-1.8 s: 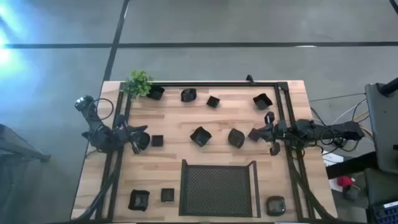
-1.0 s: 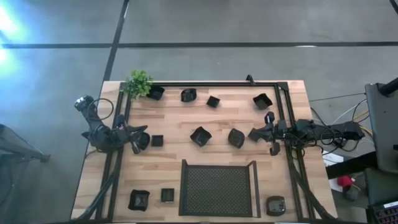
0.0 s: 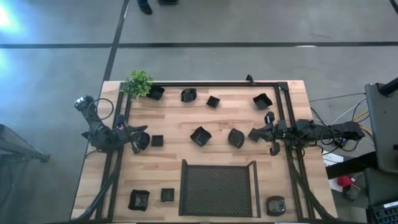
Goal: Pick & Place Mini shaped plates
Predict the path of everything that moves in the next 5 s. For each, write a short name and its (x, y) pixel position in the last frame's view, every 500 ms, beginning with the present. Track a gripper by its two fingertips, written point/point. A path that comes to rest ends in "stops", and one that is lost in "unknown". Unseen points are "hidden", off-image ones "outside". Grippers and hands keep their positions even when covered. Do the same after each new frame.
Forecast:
robot's left gripper: (148, 128)/(148, 128) (148, 128)/(148, 128) (148, 128)/(148, 128) (148, 128)/(148, 128) (148, 128)/(148, 128) (148, 128)/(148, 128) (148, 128)/(148, 128) (148, 128)/(148, 128) (148, 130)/(148, 130) (142, 117)/(142, 117) (145, 119)/(145, 119)

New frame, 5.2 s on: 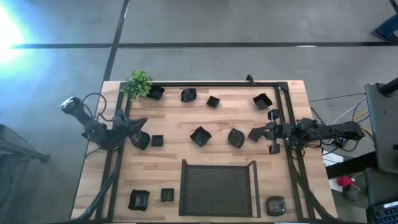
robot's left gripper: (150, 121)/(150, 121) (156, 117)/(156, 117) (156, 111)/(156, 111) (157, 107)/(157, 107) (159, 103)/(159, 104) (160, 100)/(163, 102) (159, 98)/(161, 100) stops

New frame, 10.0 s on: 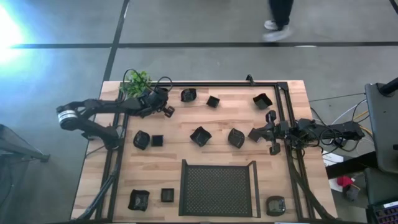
small black square plate: (159, 94) (164, 94) (176, 98) (188, 109) (198, 124) (204, 146) (210, 167) (210, 182) (207, 184) stops
robot's left gripper: (165, 100)/(165, 100) (167, 100)/(167, 100) (178, 107)/(178, 107) (188, 121)/(188, 121) (199, 137)/(199, 137) (204, 164)/(204, 164) (210, 181)/(210, 181) (207, 192)/(207, 192) (204, 194)/(204, 194) (200, 195)/(200, 195) (204, 193)/(204, 193)

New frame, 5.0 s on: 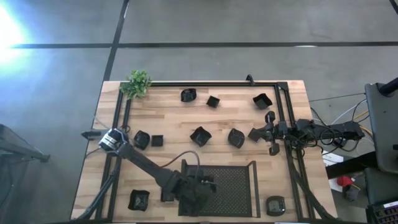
small black square plate: (206, 185) (213, 179) stops
robot's left gripper: (204, 193)/(204, 193) (210, 185)/(210, 185) (213, 186)/(213, 186) (212, 187)/(212, 187) (212, 187)/(212, 187) (211, 186)/(211, 187) (212, 185)/(211, 188) (218, 186)/(217, 188) (222, 165)/(222, 167) (216, 156)/(217, 158) (212, 158)/(213, 160)

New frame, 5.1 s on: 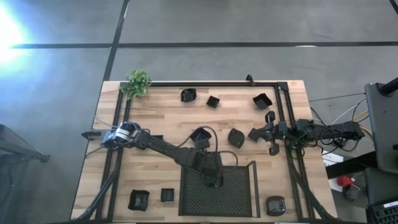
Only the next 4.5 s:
small black square plate: (214, 178) (214, 178) (215, 180) (217, 188) (219, 193) (220, 194) (220, 194) (220, 194) (218, 196) (210, 198)
robot's left gripper: (212, 158)/(212, 160) (210, 160)/(211, 162) (211, 165)/(211, 167) (213, 177)/(213, 180) (211, 180)/(210, 182) (203, 190)/(202, 193) (218, 196)/(217, 198) (215, 193)/(215, 195) (210, 194)/(210, 196) (203, 195)/(202, 197)

